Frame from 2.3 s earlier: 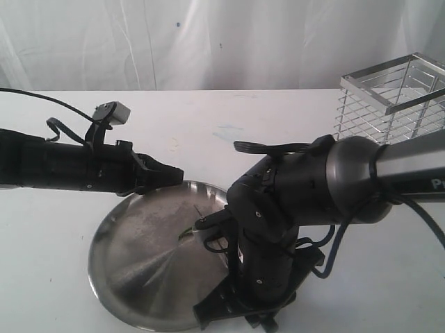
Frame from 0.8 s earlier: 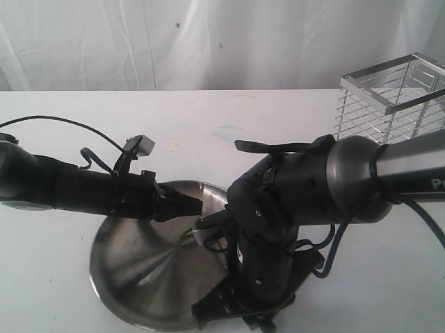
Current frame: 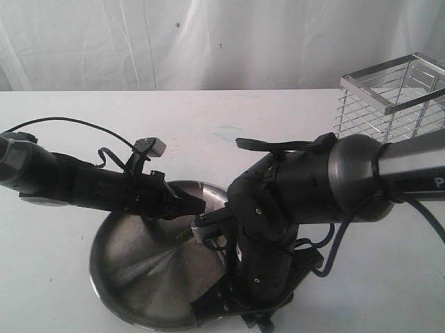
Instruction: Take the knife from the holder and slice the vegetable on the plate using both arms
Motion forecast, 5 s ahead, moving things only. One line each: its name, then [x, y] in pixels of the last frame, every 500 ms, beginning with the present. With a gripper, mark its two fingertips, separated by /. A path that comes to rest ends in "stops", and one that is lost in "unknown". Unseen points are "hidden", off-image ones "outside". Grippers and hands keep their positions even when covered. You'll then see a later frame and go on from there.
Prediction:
round steel plate: [178, 255] [178, 255] [178, 256] [177, 256] [177, 256] [175, 257] [175, 257] [175, 258] [186, 261] stops
green chili pepper: [217, 231] [215, 232] [213, 233] [212, 234] [210, 235] [209, 236] [207, 236] [208, 237] [227, 241] stops
knife: [231, 268] [232, 276] [230, 274] [225, 266] [223, 263] [224, 263] [224, 262] [227, 273] [244, 285] stops
robot's left gripper: [208, 208]/[209, 209] [209, 215]/[210, 215] [207, 208]/[209, 208] [212, 210]/[213, 210] [210, 211]/[211, 211] [202, 218]/[203, 218] [199, 212]/[200, 212] [202, 221]/[204, 221] [202, 226]/[203, 227] [221, 216]/[222, 217] [221, 222]/[222, 223]
robot's right gripper: [248, 324]/[261, 318] outside outside [232, 324]/[246, 318] [232, 323]/[246, 317] [236, 319]/[249, 313] [235, 317]/[249, 312] [245, 330]/[259, 324] outside stops

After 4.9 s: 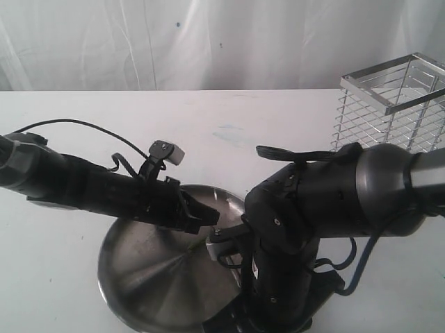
green chili pepper: [227, 241] [229, 246] [230, 247] [216, 254] [209, 254] [204, 253] [202, 252] [203, 256] stops
knife: [243, 284] [245, 291] [247, 293] [231, 291] [221, 286] [214, 280] [212, 280] [213, 288] stops
robot's left gripper: [220, 215]/[222, 216] [223, 230]/[224, 230] [218, 229]/[219, 229] [213, 200]/[215, 200] [209, 213]/[211, 214] [208, 216]/[210, 217] [206, 224]/[208, 225] [200, 226]/[201, 227] [198, 204]/[200, 205] [204, 236]/[205, 236] [202, 246]/[204, 246]

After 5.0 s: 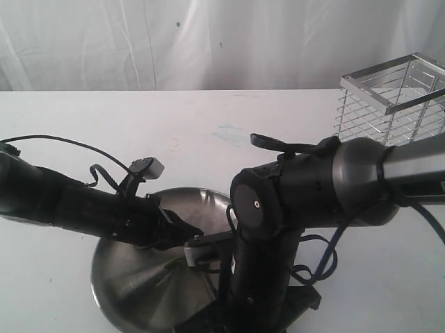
round steel plate: [180, 264] [180, 269] stops
green chili pepper: [203, 258] [205, 265] [206, 272] [203, 276] [191, 286] [184, 284] [183, 278] stops
knife: [214, 291] [220, 305] [226, 320] [223, 322] [205, 316] [188, 297] [189, 289] [190, 283] [188, 278] [189, 284] [187, 284]
robot's left gripper: [202, 246]/[204, 246] [204, 255]/[206, 255] [205, 257]/[207, 257] [213, 206]/[214, 206] [167, 162]/[169, 162] [168, 186]/[169, 186] [182, 188]/[183, 188] [182, 184]/[183, 184] [178, 179]/[179, 179] [183, 205]/[184, 205] [182, 213]/[182, 213]

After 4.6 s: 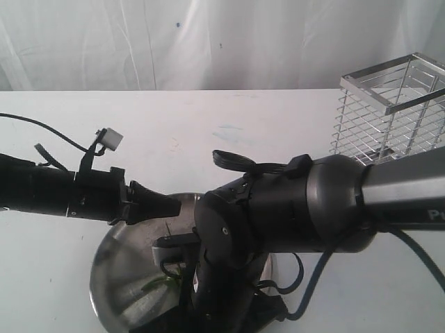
round steel plate: [181, 271] [181, 271] [181, 271] [181, 271] [181, 271] [181, 271] [181, 271] [180, 271] [180, 271] [180, 271] [172, 271]
green chili pepper: [181, 278] [181, 277] [181, 277] [181, 277] [181, 277] [180, 282] [180, 285] [181, 285] [181, 285] [181, 285] [192, 281]
knife: [190, 286] [186, 284] [189, 293] [189, 293] [189, 293] [186, 303] [187, 314] [190, 319] [189, 319] [187, 319] [209, 327]
robot's left gripper: [183, 209]/[184, 209] [182, 213]/[182, 213] [182, 212]/[183, 212] [197, 230]/[198, 231] [179, 247]/[181, 248] [180, 252]/[181, 252] [182, 266]/[183, 266] [178, 269]/[180, 269] [185, 251]/[187, 251] [173, 261]/[174, 261] [173, 269]/[174, 269]

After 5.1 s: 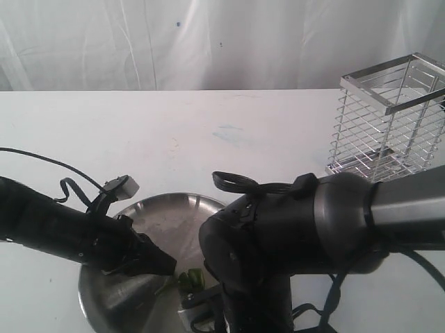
green chili pepper: [195, 280] [195, 279] [196, 279] [200, 278] [200, 288] [202, 281] [207, 257] [210, 234] [212, 221] stops
knife: [214, 329] [213, 326] [213, 325] [213, 325] [209, 318] [209, 306] [215, 281] [222, 248] [221, 231] [212, 239] [216, 245]
robot's left gripper: [175, 267]/[177, 267] [190, 235]/[192, 235] [202, 268]/[204, 269] [203, 288]/[204, 290] [207, 306]/[208, 307] [177, 195]/[179, 196] [150, 150]/[152, 150] [168, 169]/[169, 169] [171, 174]/[172, 175] [179, 178]/[180, 178] [183, 177]/[184, 178]
robot's right gripper: outside outside outside outside outside outside outside/[245, 330] [227, 280]/[242, 277] [216, 284]/[231, 283] [208, 283]/[222, 282] [212, 296]/[226, 295]

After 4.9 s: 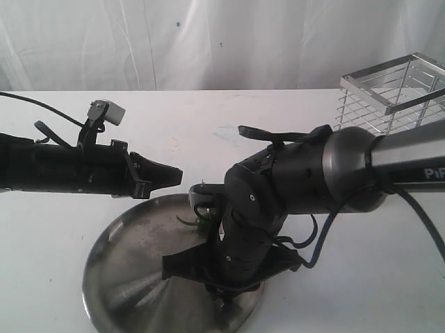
green chili pepper: [212, 221] [212, 221] [212, 221] [212, 221] [212, 221] [212, 221] [210, 225] [207, 231] [202, 239] [196, 250] [188, 273]
knife: [216, 245] [216, 245] [216, 245] [216, 245] [216, 245] [216, 245] [216, 249] [215, 256] [212, 264] [209, 274] [204, 294]
robot's left gripper: [182, 177]/[183, 178] [200, 177]/[201, 177] [209, 191]/[210, 191] [212, 188]/[213, 188] [205, 200]/[206, 201] [224, 180]/[225, 180] [223, 202]/[224, 203] [216, 207]/[217, 207] [205, 230]/[207, 231] [204, 241]/[205, 242] [182, 251]/[184, 252]
robot's right gripper: [212, 296]/[226, 295] [211, 296]/[225, 295] [211, 296]/[225, 295] [211, 296]/[225, 295] [210, 296]/[224, 296] [211, 297]/[225, 296] [211, 298]/[225, 297] [216, 309]/[230, 308] [215, 317]/[230, 315] outside/[241, 330] outside

